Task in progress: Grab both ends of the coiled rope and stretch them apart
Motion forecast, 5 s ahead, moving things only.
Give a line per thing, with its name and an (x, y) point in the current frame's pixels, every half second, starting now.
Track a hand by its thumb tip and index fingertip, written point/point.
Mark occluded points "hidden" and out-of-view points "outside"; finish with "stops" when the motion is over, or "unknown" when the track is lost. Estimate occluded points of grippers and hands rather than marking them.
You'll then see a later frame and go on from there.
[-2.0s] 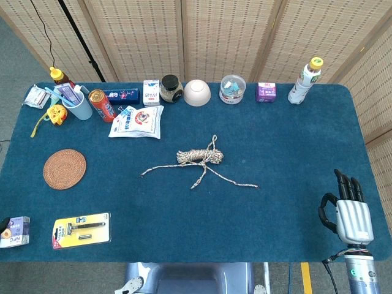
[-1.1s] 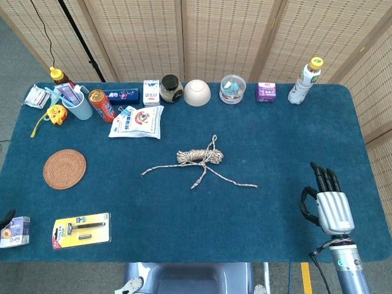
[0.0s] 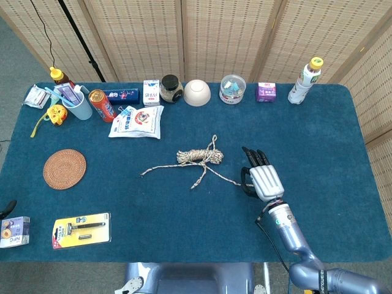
right robot hand: (243, 185)/(243, 181) (240, 184)/(238, 155) (233, 181)/(233, 167) (225, 184)/(224, 172) (227, 182)/(228, 174) (233, 178)/(234, 172) (235, 176)/(236, 171) (230, 174)/(232, 171) stops

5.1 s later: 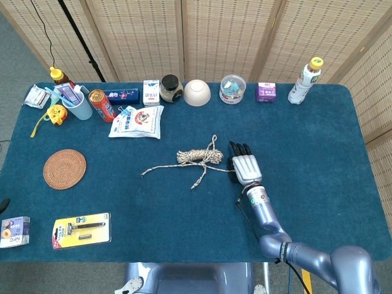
left robot hand: (9, 199)/(0, 162) (8, 198)/(0, 162) (10, 198)/(1, 161) (24, 197)/(15, 159) (57, 187)/(59, 159) (91, 176)/(95, 151) (117, 176)/(121, 155) (133, 173)/(135, 161) (141, 171)/(143, 162) (151, 170)/(153, 164) (157, 171)/(158, 168)
right robot hand: (230, 172)/(230, 170) (230, 171)/(230, 169) (229, 171)/(230, 169) (229, 172)/(230, 169) (229, 175)/(229, 172) (230, 177)/(230, 174) (230, 179)/(230, 176) (231, 179)/(231, 176) (233, 179)/(232, 176) (234, 178)/(234, 175) (236, 178)/(236, 175)

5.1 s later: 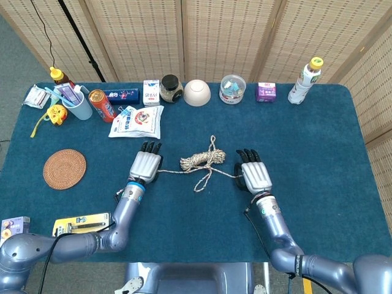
coiled beige rope: (203, 162) (203, 162) (203, 163) (203, 164) (203, 163) (201, 163) (196, 165) (193, 165) stops
left robot hand: (158, 171)/(159, 168) (159, 172)/(160, 169) (159, 172)/(160, 170) (159, 173)/(160, 170) (156, 169)/(158, 167) (146, 161)/(148, 159) (133, 156)/(134, 154) (117, 153)/(118, 150) (98, 149)/(100, 146) (81, 146)/(82, 143) (65, 144)/(65, 141)
right robot hand: (236, 178)/(236, 175) (237, 178)/(237, 175) (238, 178)/(237, 175) (238, 178)/(238, 175) (239, 176)/(239, 174) (244, 173)/(244, 170) (252, 170)/(252, 167) (262, 168)/(262, 165) (270, 167)/(270, 164) (276, 167)/(276, 164) (282, 167)/(282, 164)

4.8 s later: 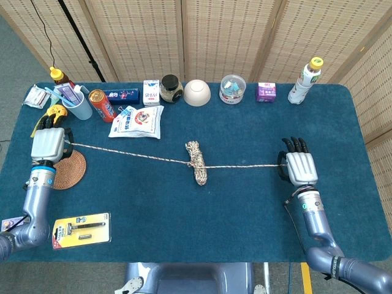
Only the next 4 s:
left robot hand: (72, 145)/(72, 142) (55, 142)/(55, 138) (42, 139)/(42, 136) (72, 139)/(72, 136) (117, 147)/(119, 137) (140, 159)/(146, 123) (107, 164)/(108, 125) (50, 185)/(42, 145) (19, 197)/(4, 158)
right robot hand: (279, 167)/(279, 164) (285, 167)/(285, 164) (290, 167)/(290, 164) (272, 166)/(272, 163) (251, 167)/(252, 157) (241, 172)/(246, 137) (272, 171)/(273, 136) (302, 182)/(304, 151) (317, 193)/(320, 164)

